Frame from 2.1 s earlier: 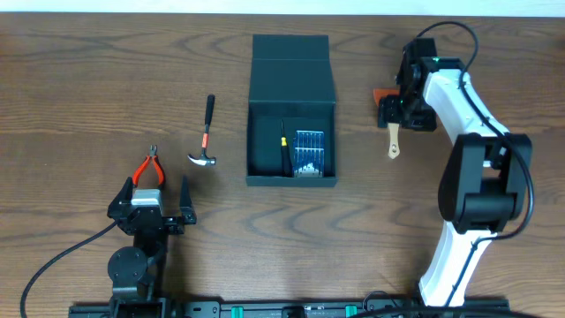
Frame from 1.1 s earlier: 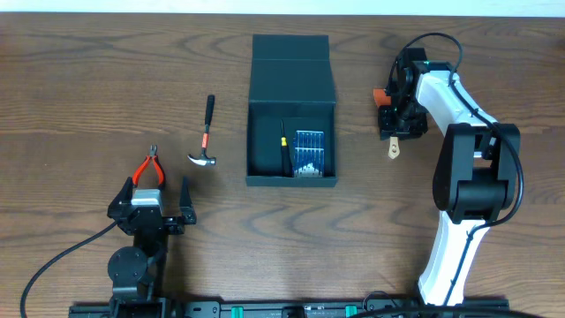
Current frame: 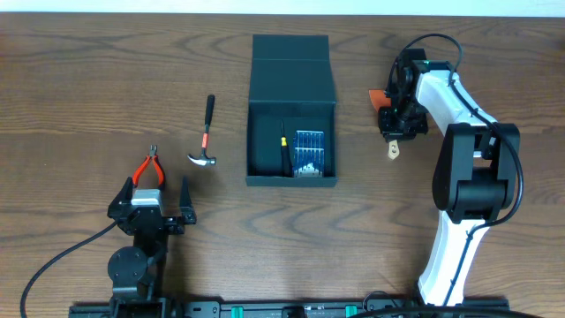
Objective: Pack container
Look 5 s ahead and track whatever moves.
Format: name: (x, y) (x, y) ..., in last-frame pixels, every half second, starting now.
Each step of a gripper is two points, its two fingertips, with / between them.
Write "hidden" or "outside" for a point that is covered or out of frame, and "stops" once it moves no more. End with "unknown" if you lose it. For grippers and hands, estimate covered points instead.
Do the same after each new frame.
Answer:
orange scraper with wooden handle: (388, 120) (389, 101) (389, 82) (356, 69) (307, 87) (286, 103) (292, 113) (294, 128) (288, 142) stops
robot's right gripper: (390, 140)/(394, 140) (393, 132)/(397, 132) (392, 101)/(397, 101) (361, 88)/(366, 88) (307, 112)/(312, 110) (295, 123)/(300, 122) (300, 134)/(306, 133) (299, 149)/(304, 149) (295, 160)/(300, 159) stops

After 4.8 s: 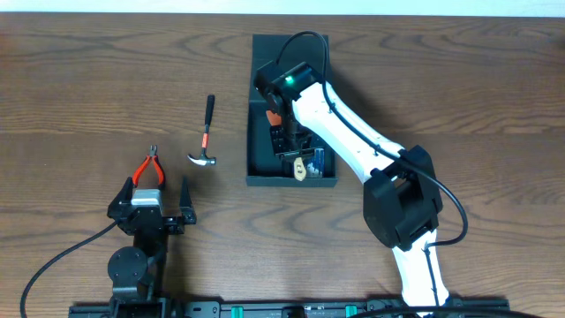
black and yellow screwdriver: (285, 149) (286, 148) (286, 148) (286, 147) (286, 144) (281, 142) (266, 144) stops
robot's right gripper: (294, 160)/(299, 159) (300, 158)/(304, 156) (299, 158)/(304, 155) (301, 158)/(304, 155) (310, 150)/(313, 147) (302, 156)/(322, 140) (290, 155)/(312, 141) (336, 69)/(379, 66) (411, 54)/(460, 66) stops

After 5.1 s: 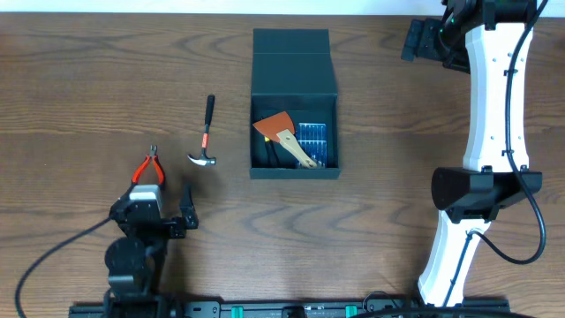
robot's left gripper: (139, 184)/(186, 183) (145, 148)/(191, 145) (177, 152)/(217, 151) (181, 152)/(221, 157) (183, 158)/(222, 162) (182, 156)/(220, 161) (182, 152)/(220, 157) (183, 157)/(221, 163) (194, 158)/(213, 161) (195, 158)/(213, 160) (189, 158)/(220, 165)

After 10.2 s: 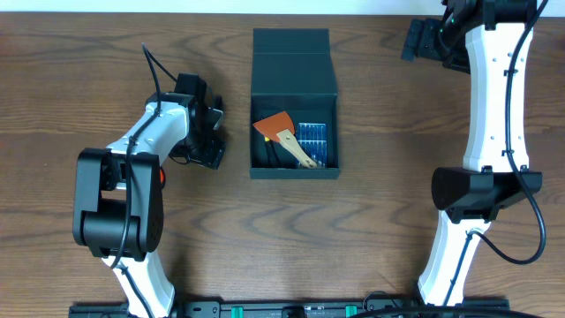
small claw hammer: (208, 132) (208, 132) (208, 132) (208, 132) (208, 130) (207, 128) (206, 110) (235, 106) (265, 103) (306, 113) (305, 115)
robot's left gripper: (189, 155)/(217, 164) (189, 156)/(216, 164) (191, 156)/(214, 164) (192, 156)/(213, 163) (190, 159)/(212, 166) (190, 152)/(212, 159) (187, 133)/(210, 141) (188, 112)/(212, 120) (234, 116)/(254, 131) (272, 130)/(289, 150) (272, 135)/(287, 155)

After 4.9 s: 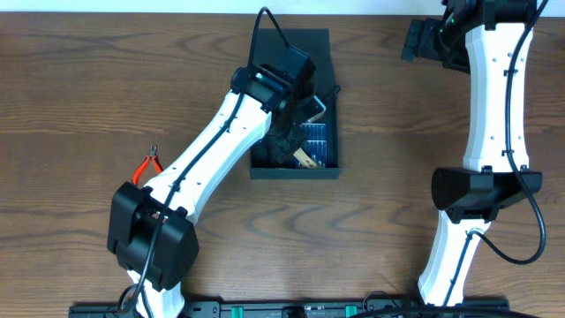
small claw hammer: (306, 114) (302, 117) (298, 121) (296, 129) (295, 130) (292, 133) stops
robot's left gripper: (273, 132)/(289, 152) (266, 135)/(282, 154) (265, 139)/(280, 157) (265, 145)/(280, 162) (267, 142)/(282, 160) (264, 140)/(284, 163) (263, 122)/(284, 144) (165, 104)/(203, 107) (133, 140)/(168, 129) (151, 179)/(183, 169) (155, 175)/(187, 167)

